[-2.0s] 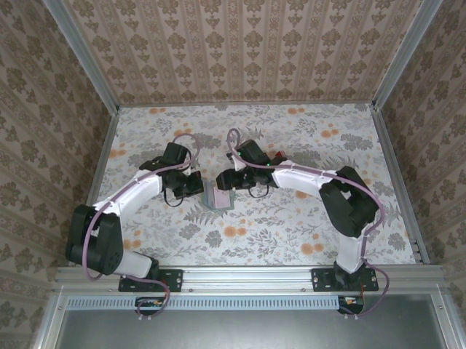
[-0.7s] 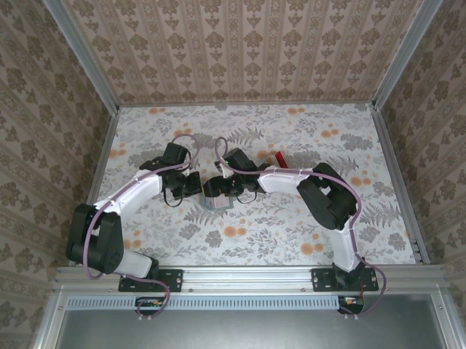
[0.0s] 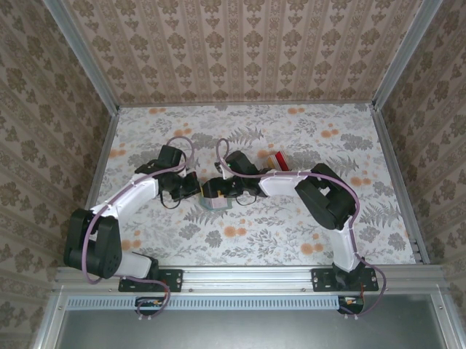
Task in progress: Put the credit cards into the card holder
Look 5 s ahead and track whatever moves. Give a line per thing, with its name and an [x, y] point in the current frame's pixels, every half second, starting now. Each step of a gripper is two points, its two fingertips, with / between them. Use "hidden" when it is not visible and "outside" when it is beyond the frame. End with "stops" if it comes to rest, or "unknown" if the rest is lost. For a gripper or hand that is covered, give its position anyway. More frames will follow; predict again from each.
robot's left gripper: [199, 191]/[199, 191] [198, 192]/[198, 192] [198, 189]/[198, 189] [199, 194]/[199, 194] [201, 196]/[201, 196] [200, 194]/[200, 194] [202, 190]/[202, 190] [199, 192]/[199, 192] [197, 193]/[197, 193] [197, 196]/[197, 196] [187, 203]/[196, 198]
robot's right gripper: [202, 194]/[215, 194] [204, 195]/[218, 193] [223, 192]/[237, 191] [228, 189]/[242, 187] [211, 198]/[223, 195] [206, 196]/[219, 192] [208, 196]/[216, 194] [215, 193]/[224, 192] [224, 192]/[235, 189] [234, 190]/[246, 187] [263, 164]/[276, 163]

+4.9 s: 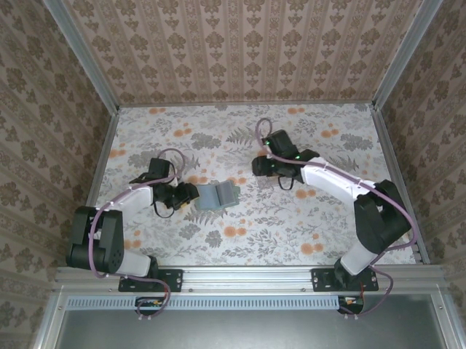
orange card with black stripe: hidden hidden hidden hidden hidden hidden [279, 162] [280, 158] [282, 148] [239, 178] [226, 187]
robot's left gripper: [189, 202]/[197, 196] [185, 181]/[199, 176] [233, 176]/[245, 173] [253, 177]/[263, 174] [253, 178]/[263, 175] [254, 178]/[263, 175] [254, 178]/[263, 175] [254, 178]/[263, 175] [236, 158]/[246, 156] [195, 192]/[204, 189] [189, 202]/[196, 199]
robot's right gripper: [256, 167]/[268, 166] [282, 156]/[295, 157] [274, 160]/[287, 161] [272, 161]/[284, 162] [271, 161]/[284, 161] [272, 158]/[284, 159] [280, 160]/[283, 161] [285, 159]/[286, 159] [287, 145]/[287, 145] [244, 175]/[244, 175] [225, 188]/[225, 188]

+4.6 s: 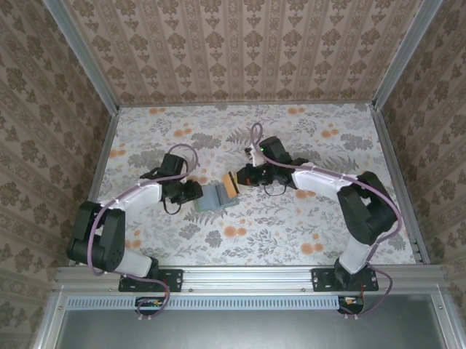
teal card holder: [216, 196] [215, 197] [215, 198] [214, 198] [214, 198] [214, 198] [214, 198] [213, 201] [213, 201] [207, 196] [206, 193]
orange card with black stripe: [231, 184] [225, 188] [218, 193] [212, 197] stops
robot's left gripper: [192, 197]/[200, 194] [190, 201]/[195, 199] [190, 201]/[195, 200] [191, 201]/[195, 200] [192, 201]/[194, 200] [192, 201]/[194, 200] [192, 201]/[194, 200] [187, 199]/[193, 197] [190, 190]/[194, 189] [191, 207]/[193, 206] [206, 218]/[208, 217]
robot's right gripper: [236, 180]/[236, 180] [223, 187]/[224, 188] [220, 192]/[220, 192] [216, 194]/[216, 194] [216, 194]/[217, 194] [213, 196]/[213, 196] [210, 197]/[214, 197] [217, 191]/[225, 190] [227, 211]/[231, 211] [222, 187]/[225, 187] [213, 183]/[217, 183]

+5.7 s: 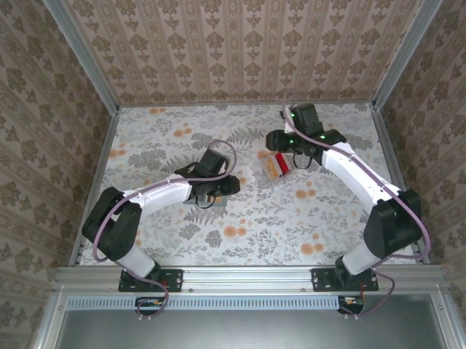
red credit card: [282, 161] [282, 161] [282, 161] [281, 162] [280, 163] [281, 162] [281, 162] [282, 162] [286, 156] [269, 148] [254, 142]
robot's left gripper: [229, 189]/[237, 188] [245, 179]/[255, 178] [253, 177]/[263, 176] [253, 181]/[263, 179] [256, 181]/[266, 180] [257, 181]/[266, 180] [257, 181]/[266, 180] [257, 180]/[267, 179] [255, 170]/[265, 168] [251, 158]/[258, 154] [256, 147]/[257, 146]
robot's right gripper: [268, 141]/[278, 142] [285, 159]/[297, 161] [280, 165]/[291, 167] [274, 165]/[285, 166] [272, 162]/[283, 163] [271, 163]/[282, 164] [273, 159]/[283, 160] [281, 159]/[282, 159] [291, 156]/[292, 156] [277, 148]/[277, 148] [264, 146]/[264, 146]

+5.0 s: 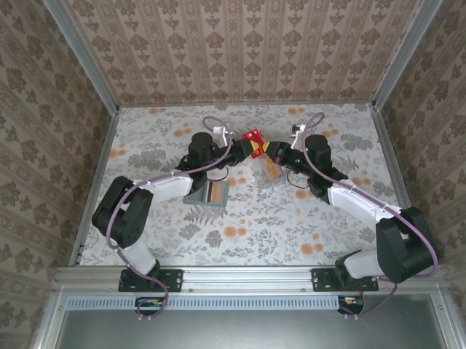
red credit card: [254, 142] [254, 150] [252, 154] [250, 156] [234, 170] [216, 184] [211, 187] [208, 186] [205, 185] stops
robot's left gripper: [256, 147]/[257, 146] [253, 152]/[253, 152] [253, 158]/[253, 158] [249, 158]/[251, 158] [207, 169]/[214, 165] [183, 194]/[189, 191] [186, 195]/[189, 194] stops
robot's right gripper: [264, 146]/[264, 146] [264, 142]/[268, 144] [256, 149]/[260, 151] [255, 153]/[255, 153] [240, 167]/[240, 167] [219, 185]/[220, 185] [215, 184]/[215, 184] [212, 184]/[212, 184] [208, 182]/[209, 182] stops

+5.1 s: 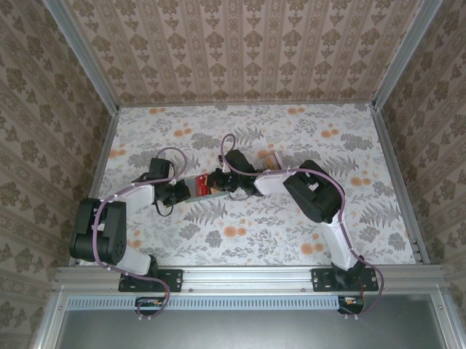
robot's left gripper: [186, 196]/[188, 195] [186, 196]/[188, 195] [186, 196]/[187, 196] [184, 196]/[186, 195] [195, 186]/[197, 185] [200, 190]/[202, 190] [201, 190]/[203, 190] [201, 190]/[203, 190] stops
robot's right gripper: [206, 183]/[206, 184] [203, 182]/[203, 183] [198, 185]/[199, 185] [208, 183]/[215, 183] [218, 185]/[225, 185] [216, 186]/[224, 187] [214, 185]/[222, 186] [216, 182]/[224, 182] [213, 185]/[221, 185] stops

